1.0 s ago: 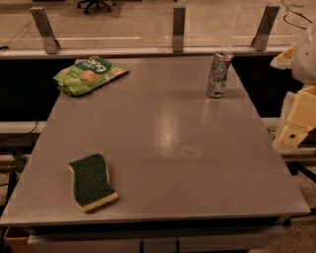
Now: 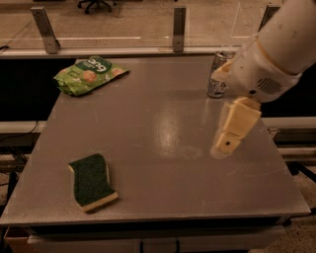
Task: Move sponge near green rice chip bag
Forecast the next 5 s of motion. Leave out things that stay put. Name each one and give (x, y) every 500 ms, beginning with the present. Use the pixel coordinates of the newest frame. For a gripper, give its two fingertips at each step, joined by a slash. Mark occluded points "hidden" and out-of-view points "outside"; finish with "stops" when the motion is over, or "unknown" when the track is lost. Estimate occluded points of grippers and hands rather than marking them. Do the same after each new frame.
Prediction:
green and yellow sponge: (92, 182) (92, 182) (92, 182) (92, 182) (92, 182) (92, 182) (92, 182) (94, 177) (101, 165) (117, 139) (118, 135)
robot gripper with cream fingers: (217, 154)/(212, 77) (179, 163)/(177, 85) (178, 163)/(176, 85) (147, 178)/(150, 98) (122, 194)/(132, 113) (101, 206)/(120, 127) (89, 207)/(108, 152) (85, 201)/(100, 168) (92, 189)/(107, 157) (109, 163)/(123, 132) (110, 159)/(123, 129)

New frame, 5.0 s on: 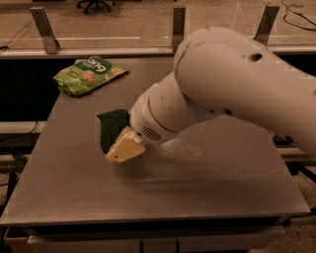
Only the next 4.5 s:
green and yellow sponge: (118, 135) (121, 117) (121, 101) (121, 92) (122, 86) stops
robot gripper with cream fingers: (110, 159)/(123, 129) (113, 138)/(125, 112) (113, 119)/(124, 96) (113, 107)/(124, 88) (113, 99)/(124, 83) (113, 98)/(125, 81) (112, 99)/(129, 69) (111, 98)/(134, 55) (110, 96)/(137, 44) (140, 93)/(168, 35)

